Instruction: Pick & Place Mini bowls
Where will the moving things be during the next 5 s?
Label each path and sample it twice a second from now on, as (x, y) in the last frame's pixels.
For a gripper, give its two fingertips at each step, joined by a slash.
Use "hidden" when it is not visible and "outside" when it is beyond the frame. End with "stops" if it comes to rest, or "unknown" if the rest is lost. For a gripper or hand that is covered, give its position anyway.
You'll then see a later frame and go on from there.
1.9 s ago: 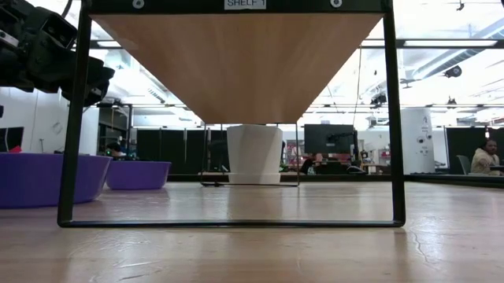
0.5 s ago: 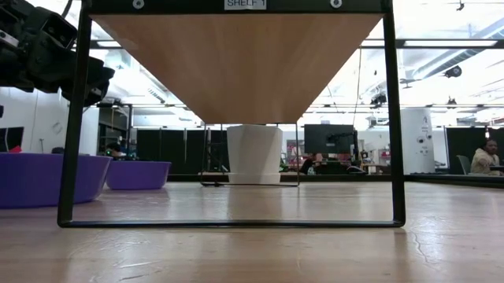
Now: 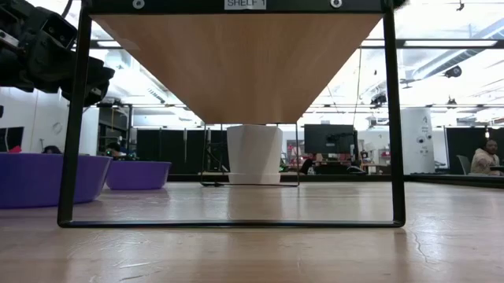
left gripper: (113, 72)/(107, 74) (113, 72)/(107, 74) (113, 72)/(107, 74) (112, 60)/(107, 61) (111, 45)/(106, 47) (113, 35)/(107, 37) (123, 42)/(116, 43) (131, 62)/(124, 62) (133, 120)/(127, 122) (129, 137)/(124, 139) (122, 151)/(121, 152)
right gripper: outside (397, 7)/(401, 10) (428, 5)/(432, 9) (436, 13)/(439, 16) (438, 22)/(441, 26) (439, 30)/(443, 34) stops

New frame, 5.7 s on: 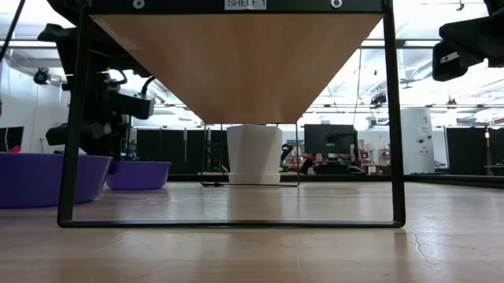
purple mini bowl: (137, 175) (128, 154) (135, 108) hidden hidden hidden hidden hidden hidden hidden hidden
left gripper: (113, 172)/(117, 170) (118, 153)/(121, 149) (131, 101)/(134, 97) outside outside outside outside outside outside outside outside

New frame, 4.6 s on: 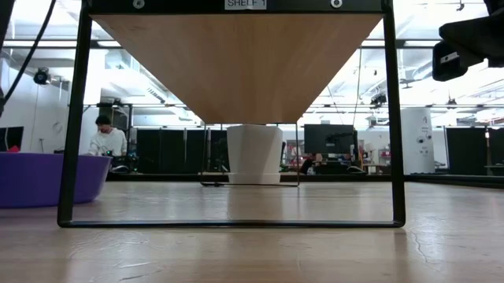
purple mini bowl: (47, 180) (47, 180) (47, 180) (47, 180) (47, 180) (47, 180) (47, 180) (47, 180) (47, 180) (43, 172) (68, 98)
left gripper: outside outside (83, 112)/(88, 112) (59, 159)/(69, 158) (60, 144)/(70, 143) (60, 127)/(71, 126) (47, 125)/(57, 123) (29, 151)/(41, 147) (23, 173)/(38, 168) (25, 166)/(34, 161) (58, 90)/(63, 86)

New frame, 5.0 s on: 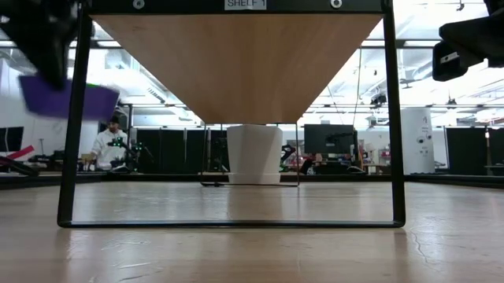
purple mini bowl: (68, 98) (123, 48) hidden hidden hidden hidden hidden hidden hidden hidden hidden
left gripper: (58, 90)/(63, 86) (114, 37)/(119, 35) outside outside outside outside outside outside outside outside outside

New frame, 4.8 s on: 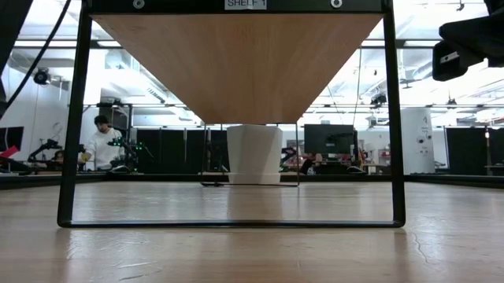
left gripper: outside outside outside outside outside (16, 59)/(36, 68) (0, 63)/(11, 70) outside outside outside outside

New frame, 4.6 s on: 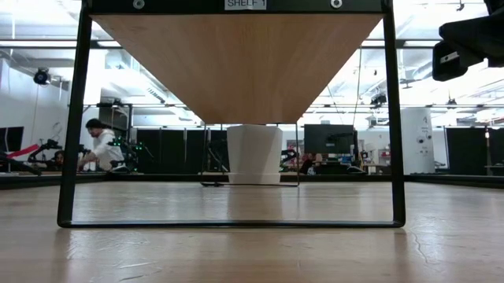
green mini bowl: hidden hidden hidden (2, 144) (18, 78) (52, 28) (90, 13) hidden hidden hidden hidden

